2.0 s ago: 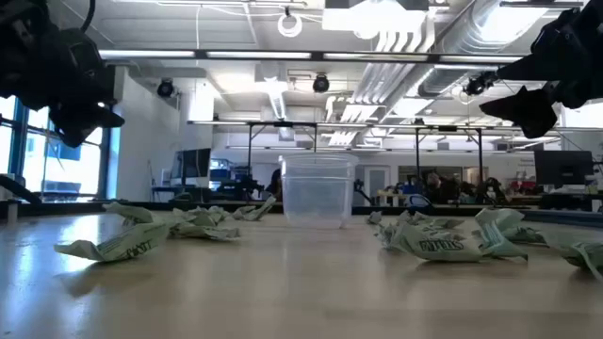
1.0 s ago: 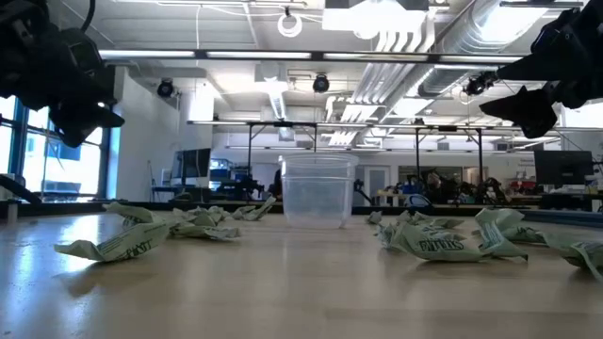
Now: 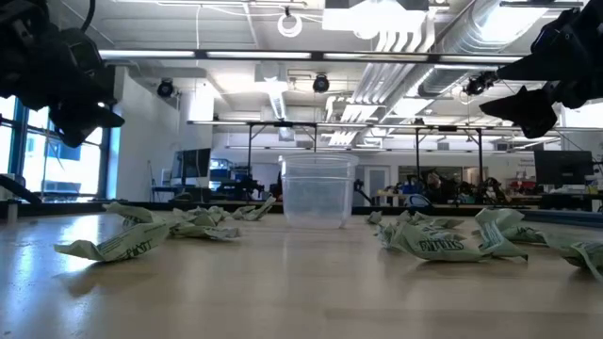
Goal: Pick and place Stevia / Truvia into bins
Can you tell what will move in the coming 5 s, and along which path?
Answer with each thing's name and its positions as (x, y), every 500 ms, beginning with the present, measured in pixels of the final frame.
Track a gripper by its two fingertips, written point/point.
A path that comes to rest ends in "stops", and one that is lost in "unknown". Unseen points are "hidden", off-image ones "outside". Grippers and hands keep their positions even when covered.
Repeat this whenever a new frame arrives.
robot's left gripper: (120, 123)/(110, 101) (121, 123)/(110, 101) (131, 114)/(126, 88) (147, 106)/(154, 79) (155, 73)/(157, 47) (154, 83)/(157, 55) (152, 89)/(157, 61) (152, 93)/(156, 66) (152, 95)/(157, 69) (147, 110)/(154, 84) (141, 124)/(150, 99)
robot's right gripper: (497, 79)/(480, 110) (497, 79)/(480, 110) (497, 79)/(480, 110) (497, 79)/(480, 110) (483, 90)/(473, 100) outside/(481, 17) outside/(490, 6) outside (418, 9)/(433, 42) (426, 123)/(449, 140) (474, 205)/(468, 206)

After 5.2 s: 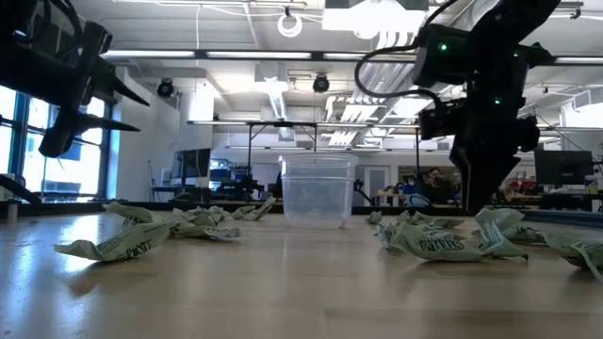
crumpled green sweetener packet: (443, 224) (443, 224) (444, 224) (431, 210) (380, 159) (330, 140) (319, 193) (317, 215) stops
robot's left gripper: (138, 128)/(149, 103) (134, 136)/(144, 112) (134, 130)/(143, 106) (135, 126)/(145, 101) (135, 123)/(146, 101) (139, 120)/(149, 96) (144, 110)/(151, 84) (148, 106)/(155, 80) (173, 102)/(178, 82) (215, 137)/(214, 126) (206, 186)/(196, 181)
robot's right gripper: (471, 213)/(466, 211) (456, 216)/(444, 210) (450, 228)/(441, 220) (451, 226)/(450, 224) (383, 158)/(383, 158) (316, 135)/(316, 135) (320, 129)/(327, 135) (383, 120)/(385, 121) (439, 151)/(440, 151) (445, 123)/(451, 125) (450, 121)/(457, 121)

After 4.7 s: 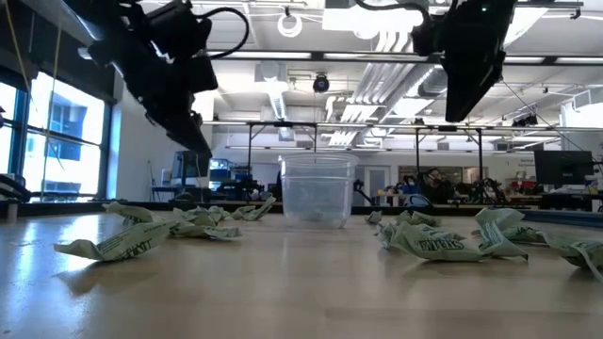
crumpled green sweetener packet: (196, 218) (196, 218) (196, 218) (200, 218) (201, 217) (219, 161) hidden hidden hidden (317, 32) (319, 97)
robot's left gripper: (210, 158)/(205, 151) (202, 199)/(186, 196) (204, 211)/(188, 209) (213, 227)/(202, 228) (209, 227)/(209, 227) (233, 165)/(233, 165) (232, 37)/(232, 36) outside outside (329, 22)/(329, 22) (332, 115)/(333, 114)
robot's right gripper: (451, 121)/(457, 122) (471, 144)/(475, 143) (483, 183)/(483, 178) (469, 161)/(479, 158) (451, 121)/(467, 130) (432, 69)/(448, 96) (465, 33)/(482, 74) (480, 50)/(501, 97) (494, 64)/(500, 103) (490, 74)/(493, 97) (479, 90)/(489, 106)

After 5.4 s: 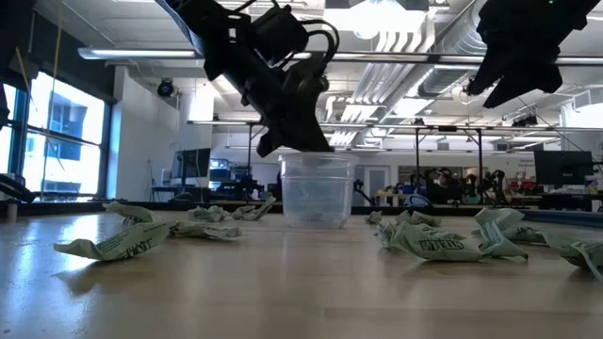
crumpled green sweetener packet: (322, 163) (321, 196) (320, 212) stops
crumpled green sweetener packet: (424, 219) (424, 219) (424, 219) (424, 220) (434, 220) (439, 206) (399, 173) (340, 151) (320, 196) (318, 209) (318, 209)
robot's left gripper: (328, 157)/(331, 152) (296, 136)/(304, 128) (273, 98)/(279, 91) (270, 100)/(276, 94) (263, 107)/(270, 102) (228, 117)/(232, 115) (214, 135)/(219, 135) (221, 126)/(227, 125) (198, 106)/(207, 104) (221, 96)/(230, 93) (238, 86)/(247, 81)
robot's right gripper: (473, 93)/(485, 107) (472, 112)/(482, 123) (432, 184)/(433, 185) (428, 227)/(423, 223) (428, 239)/(428, 238) (432, 228)/(432, 228) (376, 148)/(376, 148) (310, 135)/(310, 135) (311, 136)/(313, 145) (399, 170)/(391, 170) (399, 218)/(388, 214)

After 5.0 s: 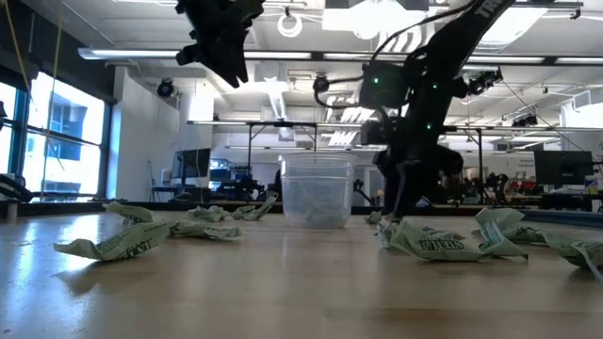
crumpled green sweetener packet: (394, 218) (390, 218) (327, 101) (318, 159) (310, 205) stops
crumpled green sweetener packet: (374, 218) (370, 218) (370, 218) (370, 218) (370, 218) (380, 216) (371, 174) (332, 144) (323, 204) stops
crumpled green sweetener packet: (205, 215) (205, 215) (205, 215) (205, 215) (205, 215) (205, 215) (205, 215) (205, 215) (205, 215) (203, 216) (200, 202)
robot's left gripper: (238, 86)/(247, 81) (237, 87)/(246, 82) (232, 89)/(241, 85) (215, 102)/(223, 101) (171, 159)/(179, 159) (178, 162)/(186, 161) (184, 161)/(192, 160) (189, 160)/(197, 159) (194, 187)/(196, 187) (206, 227)/(201, 230) (208, 203)/(207, 203)
robot's right gripper: (399, 218)/(388, 214) (414, 224)/(413, 224) (334, 112)/(334, 114) (345, 150)/(345, 154) (377, 202)/(365, 198) (386, 233)/(381, 231) (382, 167)/(382, 167) (321, 138)/(320, 143) (366, 122)/(363, 125) (381, 123)/(377, 125) (390, 107)/(387, 110)

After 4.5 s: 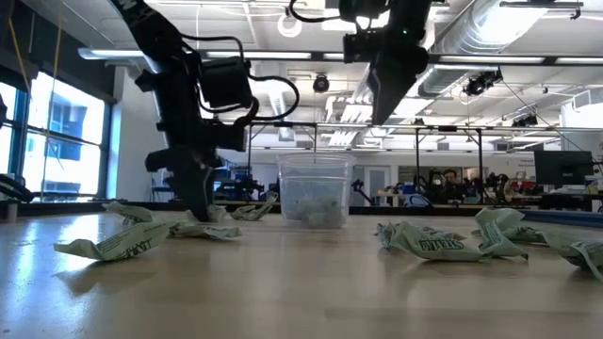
crumpled green sweetener packet: (203, 216) (200, 202) (196, 208) (192, 214) (223, 181) (264, 138) (304, 94) (318, 155) (315, 199) stops
robot's left gripper: (206, 227)/(201, 230) (208, 203)/(207, 203) (285, 97)/(285, 97) (201, 181)/(201, 177) (197, 190)/(196, 186) (175, 229)/(174, 230) (270, 128)/(270, 128) (316, 158)/(318, 153) (231, 157)/(219, 152) (222, 215)/(212, 220) (228, 201)/(220, 202)
robot's right gripper: (381, 123)/(377, 125) (390, 107)/(387, 110) (436, 100)/(438, 105) (425, 92)/(427, 100) (422, 91)/(425, 99) (423, 93)/(427, 99) (426, 96)/(430, 100) (435, 100)/(438, 105) stops

